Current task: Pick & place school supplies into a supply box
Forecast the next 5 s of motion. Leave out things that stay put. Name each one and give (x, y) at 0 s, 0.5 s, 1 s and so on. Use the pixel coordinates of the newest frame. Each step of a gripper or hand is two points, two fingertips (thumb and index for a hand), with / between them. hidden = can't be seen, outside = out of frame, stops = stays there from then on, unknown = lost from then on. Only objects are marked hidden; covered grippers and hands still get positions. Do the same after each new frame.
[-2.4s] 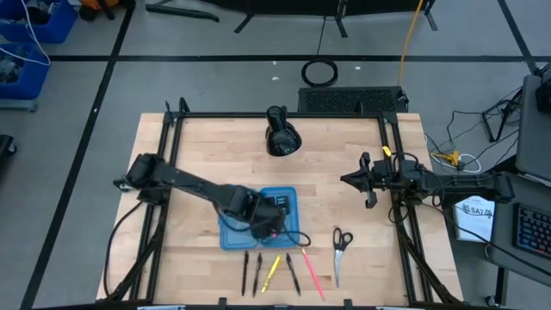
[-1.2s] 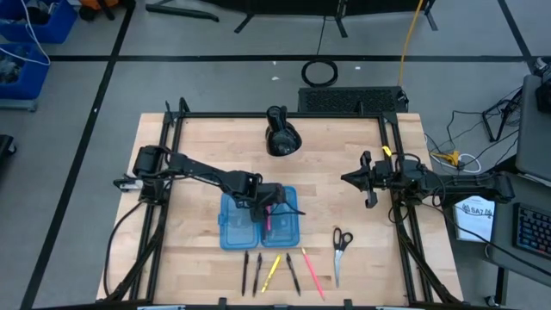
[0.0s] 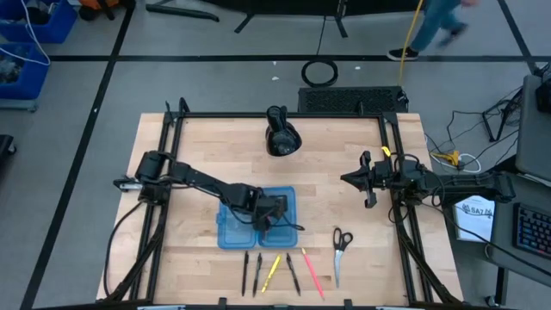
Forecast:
passerby's hand: (463, 3)/(467, 7) outside outside (206, 47)/(210, 52) (140, 87)/(146, 92) (44, 138)/(47, 145) outside outside outside outside outside
robot's left gripper: (276, 204)/(269, 204) (280, 207)/(274, 210) (293, 209)/(292, 211) (295, 213)/(295, 213) (287, 205)/(287, 205) (284, 206)/(284, 206) (277, 202)/(277, 203) (272, 201)/(272, 201) (267, 198)/(267, 199) (263, 197)/(263, 197) (235, 209)/(235, 209)

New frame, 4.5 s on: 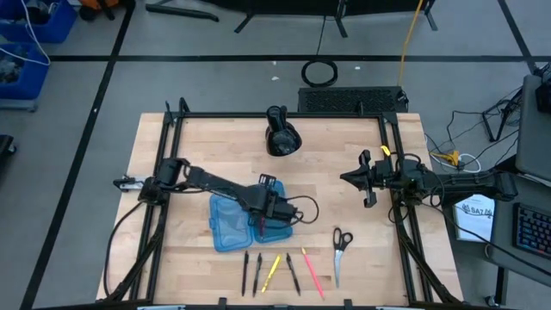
robot's left gripper: (263, 197)/(263, 197) (235, 209)/(235, 209) (224, 188)/(224, 188) (217, 199)/(217, 199) (201, 203)/(201, 203) (201, 200)/(201, 200) (206, 202)/(206, 202) (211, 197)/(211, 197) (216, 189)/(216, 189) (215, 186)/(215, 186) (214, 218)/(214, 219)
robot's right gripper: (340, 177)/(340, 177) (340, 178)/(340, 178) (338, 177)/(338, 177) (329, 175)/(329, 175) (329, 173)/(329, 173) (329, 173)/(329, 173) (329, 173)/(329, 173) (329, 173)/(329, 173) (329, 173)/(329, 173) (328, 180)/(328, 180) (329, 174)/(329, 174)

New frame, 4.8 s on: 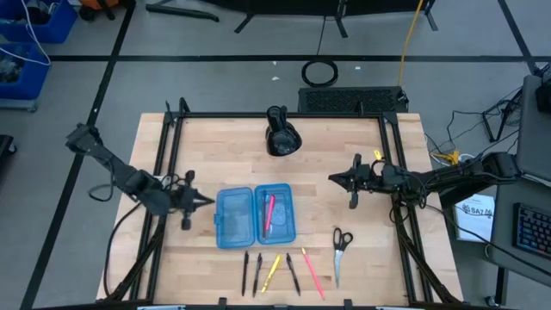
robot's right gripper: (328, 174)/(328, 174) (328, 174)/(328, 174) (328, 187)/(328, 187) (321, 197)/(321, 197) (322, 233)/(322, 233) (344, 236)/(344, 236) (337, 237)/(342, 235) (332, 236)/(341, 234) (336, 240)/(344, 239) (341, 240)/(347, 238) (342, 240)/(347, 238)

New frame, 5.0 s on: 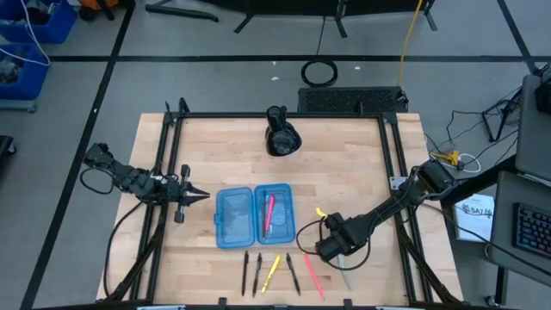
black-handled scissors: (337, 259) (334, 254) (332, 249) (323, 245) (304, 235) (284, 205) (278, 203) (279, 205) (278, 208) (276, 213) (274, 217)
robot's right gripper: (342, 240)/(347, 238) (338, 239)/(340, 238) (331, 230)/(332, 230) (317, 231)/(318, 231) (301, 217)/(302, 217) (282, 185)/(283, 185) (274, 190)/(275, 190) (278, 190)/(279, 190) (275, 190)/(276, 189) (274, 199)/(275, 198) (274, 199)/(275, 198)

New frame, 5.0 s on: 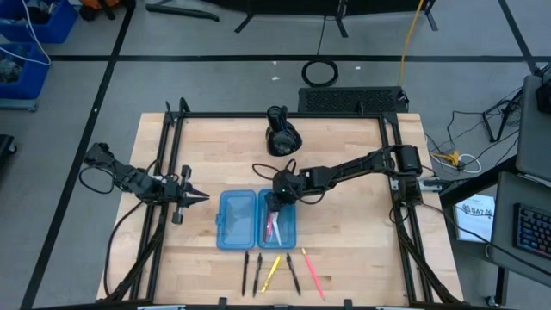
robot's left gripper: (210, 197)/(209, 199) (210, 197)/(210, 199) (210, 197)/(210, 199) (211, 183)/(211, 185) (215, 194)/(215, 196) (228, 208)/(228, 210) (202, 260)/(202, 261) (231, 269)/(231, 269) (248, 255)/(248, 255) (313, 229)/(313, 229) (226, 166)/(226, 166)
robot's right gripper: (274, 199)/(275, 198) (272, 197)/(277, 196) (272, 189)/(276, 185) (299, 206)/(299, 206) (319, 205)/(319, 205) (327, 210)/(327, 210) (330, 220)/(330, 220) (338, 214)/(338, 214) (358, 226)/(358, 226) stops

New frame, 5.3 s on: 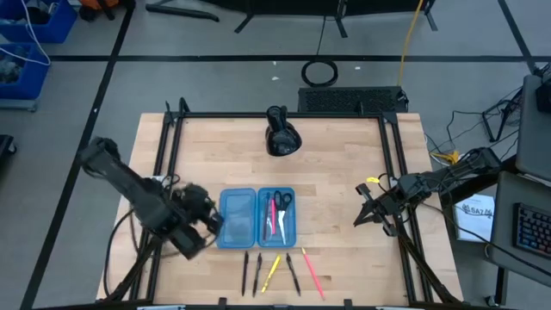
robot's left gripper: (214, 202)/(214, 202) (231, 249)/(232, 249) (244, 264)/(249, 266) (240, 259)/(249, 262) (242, 258)/(250, 261) (242, 261)/(243, 261) (247, 259)/(248, 260) (245, 266)/(246, 266) (251, 269)/(256, 272) (241, 265)/(246, 268) (242, 264)/(244, 266)

